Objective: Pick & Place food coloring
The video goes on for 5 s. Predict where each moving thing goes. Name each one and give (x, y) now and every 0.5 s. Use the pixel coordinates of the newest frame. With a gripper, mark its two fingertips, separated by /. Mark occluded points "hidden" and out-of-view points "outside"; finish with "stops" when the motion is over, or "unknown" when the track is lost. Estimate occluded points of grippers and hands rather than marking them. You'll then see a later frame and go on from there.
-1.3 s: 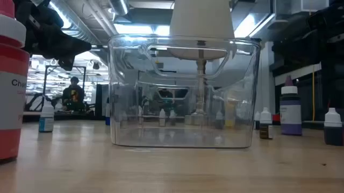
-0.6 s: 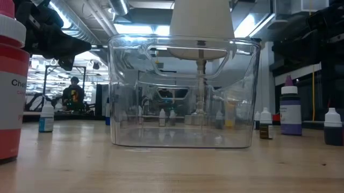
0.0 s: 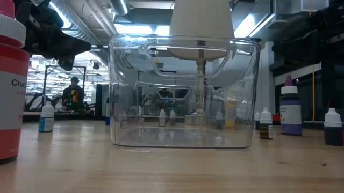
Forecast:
robot's left gripper: (91, 47)/(91, 47) (91, 47)/(91, 47) (91, 47)/(91, 47) (91, 47)/(91, 47) (91, 47)/(91, 47) (94, 40)/(94, 40) outside outside (57, 69)/(54, 54) (58, 107)/(55, 106) (57, 121)/(53, 124)
robot's right gripper: (274, 49)/(273, 49) (274, 49)/(273, 49) (274, 49)/(273, 49) (274, 49)/(273, 49) (274, 45)/(273, 46) (277, 28)/(276, 29) outside outside outside stops

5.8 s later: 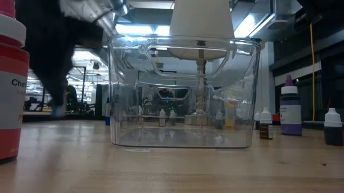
small blue-label dropper bottle: (58, 104) hidden hidden hidden (178, 74) (175, 99) (178, 97) (189, 69) (199, 77) (199, 104) (199, 114)
clear plastic bin: (183, 92) (183, 92) (183, 92) (183, 92) (183, 92) (187, 88) (205, 75) (223, 92) (226, 95) stops
robot's left gripper: (66, 104)/(65, 104) outside outside outside (178, 87)/(178, 85) (184, 103)/(185, 102) (180, 108)/(181, 107) (194, 74)/(194, 73) (204, 78)/(202, 77) (203, 109)/(201, 109) (201, 114)/(199, 115)

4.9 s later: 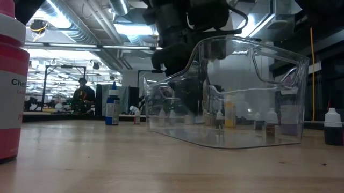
robot's left gripper: (201, 114)/(199, 115) (201, 114)/(199, 115) (201, 47)/(200, 44) outside outside outside outside outside outside outside outside
robot's right gripper: outside outside outside outside (292, 4)/(291, 5) (291, 11)/(290, 12) (291, 14)/(290, 15) stops

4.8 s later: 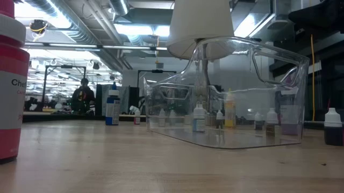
small blue-label dropper bottle: (199, 118) (199, 118) (199, 118) (199, 118) (199, 118) (199, 118) (199, 118) (199, 118) (191, 119) (183, 119) (183, 119)
clear plastic bin: (226, 95) (226, 95) (226, 95) (226, 95) (226, 95) (226, 95) (226, 95) (226, 95) (219, 93) (212, 92) (212, 92)
small dark purple dropper bottle: hidden hidden (228, 91) (226, 102) (223, 116) (222, 120) (222, 120) (222, 120) (211, 120) (201, 120) (201, 120)
robot's left gripper: outside outside (232, 60)/(233, 57) (229, 108)/(230, 108) (227, 109)/(229, 108) (227, 90)/(231, 88) (219, 83)/(220, 81) (202, 83)/(201, 81) (174, 84)/(171, 82) (158, 75)/(153, 73) (194, 31)/(194, 27)

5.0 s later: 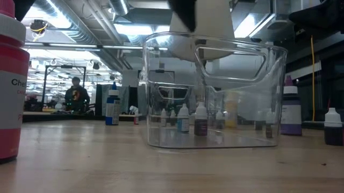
robot's left gripper: (194, 31)/(194, 27) outside outside outside outside outside stops
robot's right gripper: (292, 16)/(291, 17) (296, 11)/(294, 12) (283, 18)/(275, 23) (272, 39)/(263, 41) (245, 37)/(239, 41) (273, 75)/(256, 84) (277, 113)/(260, 116) (278, 125)/(261, 126) (278, 126)/(261, 126) (276, 131)/(265, 130) (272, 128)/(267, 128)

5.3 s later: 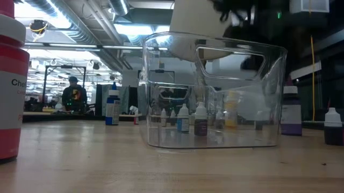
small brown dropper bottle: (272, 90) (269, 35) (231, 17) (202, 53) (200, 80) (199, 106) (197, 108) (195, 111) (193, 113) (190, 107) (176, 88)
robot's right gripper: (275, 92)/(269, 94) (273, 35)/(269, 39) (232, 17)/(229, 22) (208, 54)/(205, 57) (202, 84)/(200, 86) (201, 107)/(199, 107) (196, 110)/(194, 111) (192, 103)/(190, 104) (197, 118)/(195, 118) (191, 106)/(189, 106) (179, 85)/(176, 85)

